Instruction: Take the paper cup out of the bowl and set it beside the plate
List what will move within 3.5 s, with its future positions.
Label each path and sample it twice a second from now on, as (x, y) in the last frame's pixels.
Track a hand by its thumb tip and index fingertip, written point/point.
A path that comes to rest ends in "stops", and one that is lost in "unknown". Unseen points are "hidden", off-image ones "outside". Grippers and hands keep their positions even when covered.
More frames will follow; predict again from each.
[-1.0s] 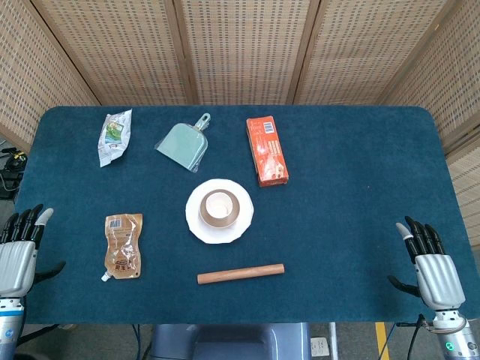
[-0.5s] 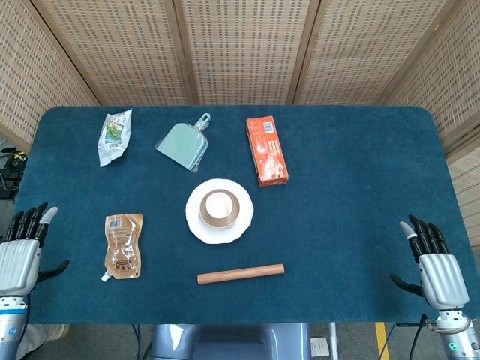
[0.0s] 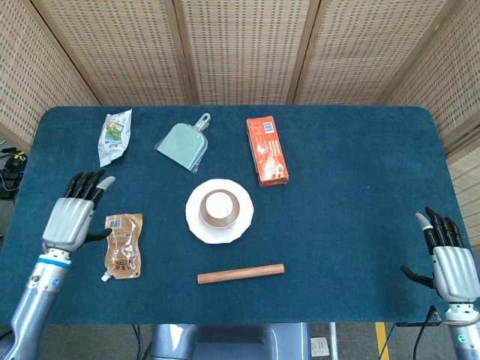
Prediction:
white paper cup: (219, 205) (219, 205) (219, 205) (219, 209) (211, 193) (168, 189) (161, 200) (160, 198)
left hand: (111, 229)/(114, 178) (173, 214)/(190, 175) (203, 218)/(223, 182) (209, 218)/(226, 189) (199, 200)/(214, 178) (157, 198)/(169, 174) (150, 210)/(162, 184) (147, 215)/(162, 169)
right hand: (401, 267)/(416, 214) (417, 259)/(438, 206) (425, 256)/(448, 204) (426, 256)/(451, 204) (425, 256)/(450, 205) (420, 257)/(443, 205) (418, 258)/(440, 206) (415, 259)/(437, 207)

